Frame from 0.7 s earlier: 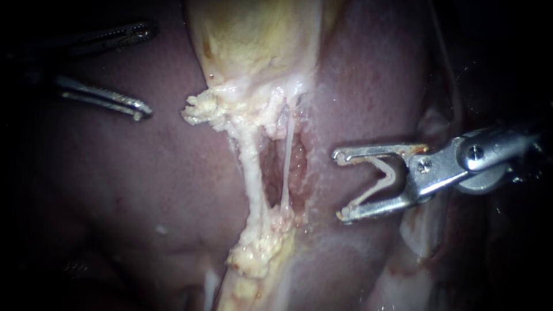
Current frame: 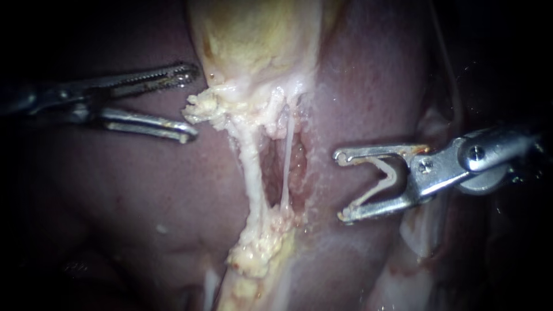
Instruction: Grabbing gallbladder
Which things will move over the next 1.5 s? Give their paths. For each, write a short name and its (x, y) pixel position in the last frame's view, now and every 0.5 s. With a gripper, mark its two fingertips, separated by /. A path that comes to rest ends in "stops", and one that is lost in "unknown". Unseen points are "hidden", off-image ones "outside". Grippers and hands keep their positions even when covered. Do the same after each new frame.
yellowish gallbladder: (256, 54) (256, 54) (257, 54) (234, 46)
left grasper forceps: (196, 71)/(196, 135) (214, 89)/(215, 128) (219, 105)/(219, 114) (171, 69)/(170, 79)

